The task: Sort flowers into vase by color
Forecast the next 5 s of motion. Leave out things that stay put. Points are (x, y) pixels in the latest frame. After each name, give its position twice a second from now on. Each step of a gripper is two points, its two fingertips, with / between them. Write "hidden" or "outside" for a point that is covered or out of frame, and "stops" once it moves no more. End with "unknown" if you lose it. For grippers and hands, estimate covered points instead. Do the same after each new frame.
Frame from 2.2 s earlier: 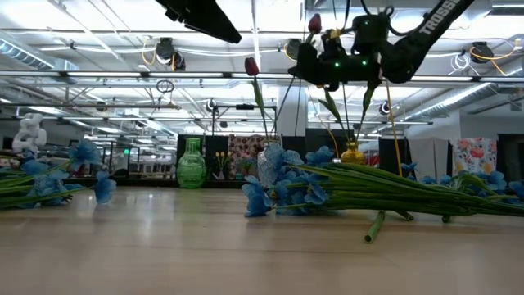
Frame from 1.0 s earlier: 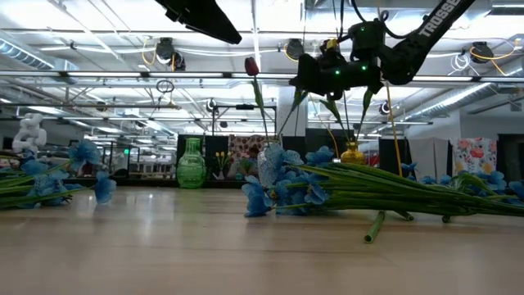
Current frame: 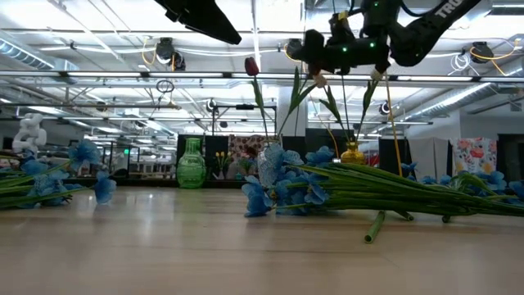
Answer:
dark red tulip: (295, 105) (295, 105) (295, 105) (295, 105) (295, 105) (294, 104) (291, 102) (288, 103) (282, 110) stops
robot's right gripper: (292, 55)/(305, 61) (296, 43)/(308, 48) (326, 40)/(336, 49) (325, 67)/(332, 73) (300, 75)/(308, 79) (304, 78)/(307, 80) (297, 74)/(298, 75) (292, 82)/(292, 82) (287, 93)/(289, 94) (291, 91)/(297, 93) (329, 78)/(335, 84)

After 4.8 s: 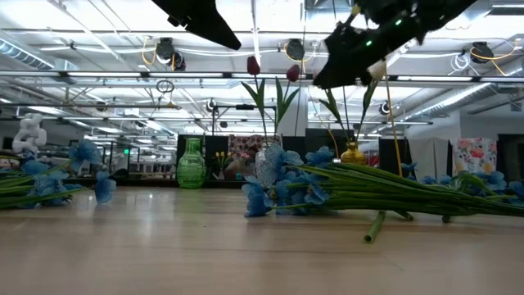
robot's left gripper: (236, 46)/(240, 47) (237, 45)/(242, 44) (241, 44)/(245, 28) (214, 52)/(211, 36) (214, 52)/(212, 37) (213, 53)/(213, 35) (214, 52)/(212, 36) (216, 53)/(215, 40) (218, 52)/(218, 42) (218, 52)/(219, 42) (221, 58)/(223, 49)
robot's right gripper: (312, 84)/(319, 87) (352, 80)/(354, 88) (395, 89)/(396, 100) (445, 104)/(427, 125) (389, 157)/(399, 168) (365, 164)/(382, 173) (333, 142)/(352, 149) (357, 163)/(372, 168) (393, 158)/(381, 168) (408, 162)/(390, 179) (392, 198)/(366, 200)

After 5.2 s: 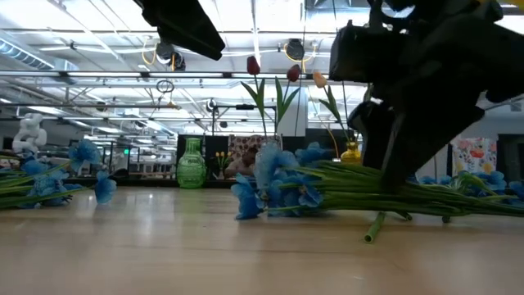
blue flower bunch: (346, 187) (350, 187) (352, 191) (330, 183) (291, 125) (348, 2) hidden hidden hidden hidden hidden
robot's left gripper: (221, 58)/(223, 49) (221, 58)/(223, 49) (220, 58)/(223, 49) (220, 59)/(223, 50) (220, 42)/(221, 29) outside outside outside outside outside outside
robot's right gripper: (384, 186)/(364, 188) (384, 187)/(375, 189) (389, 208)/(373, 206) (368, 206)/(362, 205) (334, 152)/(333, 153) outside outside outside outside stops

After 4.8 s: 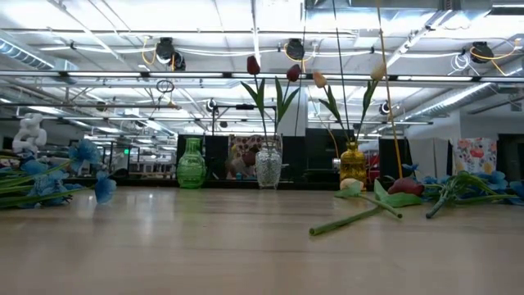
blue flower bunch: hidden hidden hidden hidden hidden (206, 2) (192, 25) (192, 59) (193, 74) (194, 83) (196, 94)
robot's left gripper: outside outside outside outside outside outside (196, 48)/(196, 48) (196, 92)/(197, 92) (195, 105)/(196, 105) (195, 115)/(196, 115) (191, 121)/(194, 120)
robot's right gripper: outside outside outside outside outside outside outside (336, 10)/(329, 23) (336, 14)/(329, 27) (342, 22)/(335, 35) (342, 22)/(335, 35)

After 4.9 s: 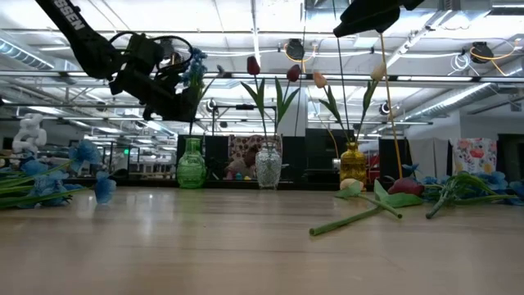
blue flower bunch: (196, 89) (196, 113) stops
robot's left gripper: (192, 119)/(194, 119) (190, 121)/(197, 119) (180, 102)/(187, 100) (182, 70)/(186, 64) (192, 42)/(191, 32) (189, 51)/(188, 40) (197, 70)/(197, 62) (201, 73)/(202, 65) stops
robot's right gripper: (342, 22)/(335, 35) (342, 22)/(335, 35) (345, 24)/(338, 37) (343, 33)/(340, 43) (361, 69)/(364, 67) (380, 106)/(386, 105) (354, 101)/(369, 117) (350, 141)/(372, 158) (340, 171)/(363, 181) (346, 200)/(367, 202) (355, 200)/(360, 200)

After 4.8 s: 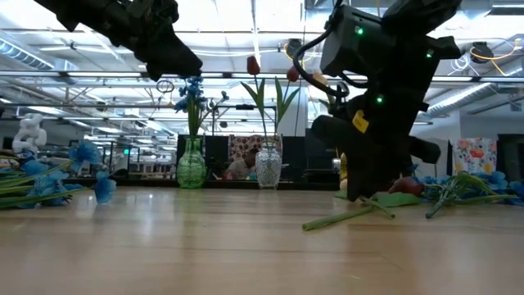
pale yellow tulip: (360, 197) (344, 190) (320, 123) (338, 31) (342, 6) (356, 18) (350, 51) (352, 70) (351, 72) (345, 81) (343, 85)
dark red tulip: (380, 202) (401, 199) (409, 197) stops
robot's left gripper: (201, 73)/(201, 66) (203, 71)/(204, 65) (204, 69)/(205, 63) (205, 68)/(206, 61) (207, 64)/(207, 57) stops
robot's right gripper: (351, 200)/(361, 200) (356, 200)/(357, 200) (322, 136)/(322, 136) (338, 26)/(339, 26) (337, 1)/(337, 1) (354, 21)/(354, 21) (349, 60)/(349, 60) (351, 75)/(351, 75) (346, 78)/(346, 78) (344, 85)/(344, 85) (345, 88)/(345, 88)

